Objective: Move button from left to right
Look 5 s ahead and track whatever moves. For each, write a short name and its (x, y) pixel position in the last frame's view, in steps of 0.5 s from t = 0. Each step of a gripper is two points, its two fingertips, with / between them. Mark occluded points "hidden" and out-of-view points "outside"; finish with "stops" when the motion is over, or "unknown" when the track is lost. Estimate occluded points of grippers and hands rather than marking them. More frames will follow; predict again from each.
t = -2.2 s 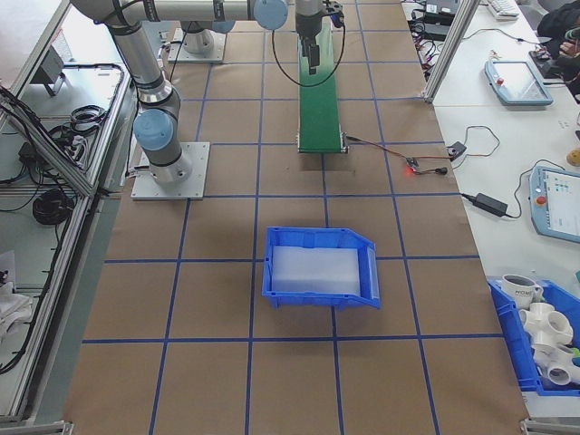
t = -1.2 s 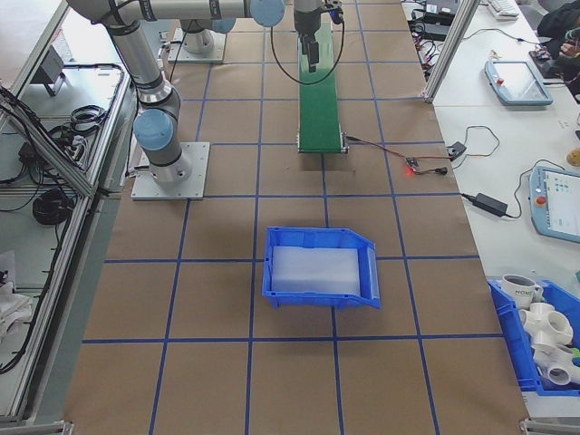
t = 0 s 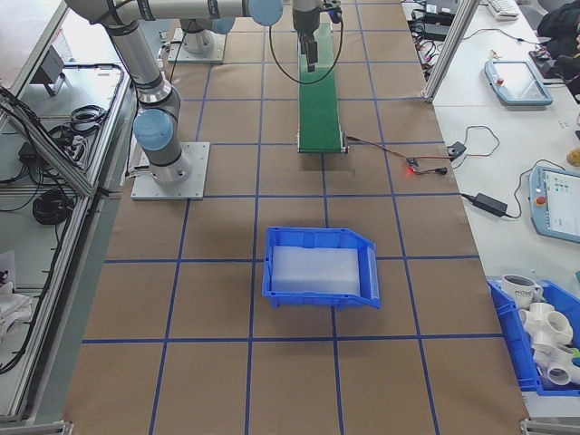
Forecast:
black two-finger gripper: (311, 72)/(305, 54) (311, 72)/(305, 54) (310, 73)/(305, 55) (309, 74)/(305, 57) (309, 76)/(305, 58) (309, 77)/(305, 60) (308, 79)/(305, 61) (308, 80)/(306, 62) (309, 80)/(306, 63) (314, 89)/(311, 72) (321, 102)/(318, 86)

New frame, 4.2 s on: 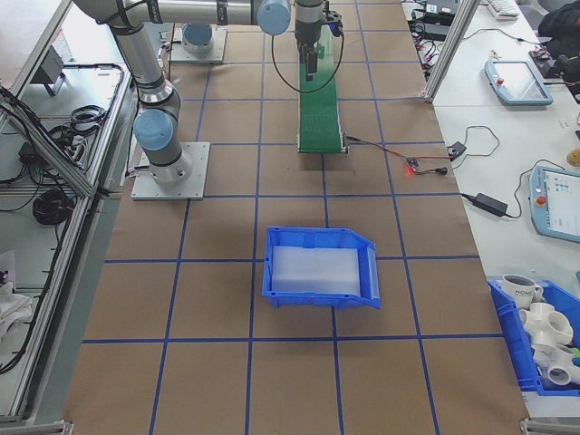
green push button with white base: (319, 53) hidden hidden hidden hidden hidden hidden hidden (311, 108) (315, 113) (321, 118)
black two-finger gripper: (309, 81)/(306, 63) (316, 94)/(314, 77) (323, 107)/(321, 90) (330, 120)/(328, 103) (327, 118)/(326, 102) (324, 117)/(324, 101) (320, 115)/(320, 101) (316, 113)/(316, 103) (311, 112)/(312, 104) (315, 116)/(316, 109) (320, 122)/(321, 115)

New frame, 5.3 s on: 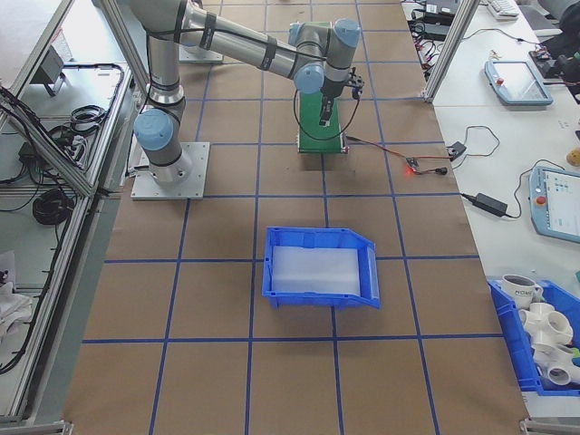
green push button with white base: (324, 121) (322, 142) (322, 168) (323, 205) (323, 242) (324, 260) (325, 264) stops
black two-finger gripper: (323, 125)/(324, 118) (323, 146)/(321, 140) (323, 171)/(319, 166) (326, 208)/(318, 203) (329, 244)/(317, 241) (332, 262)/(316, 257) (335, 265)/(314, 259) (332, 252)/(308, 243) (319, 209)/(294, 196) (310, 160)/(286, 144) (302, 108)/(282, 89)

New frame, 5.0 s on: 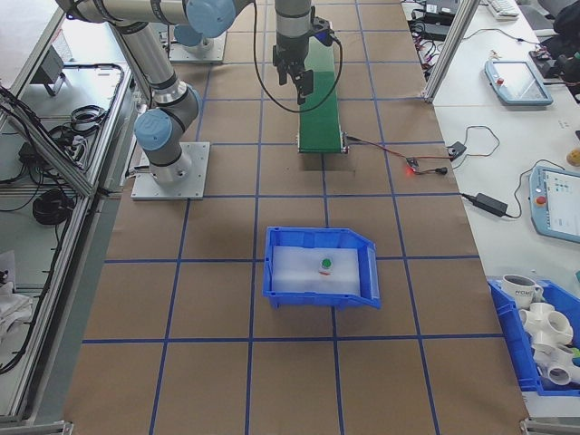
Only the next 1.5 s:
black two-finger gripper: (302, 103)/(282, 84) (300, 86)/(285, 68) (299, 68)/(287, 51) (298, 56)/(289, 39)

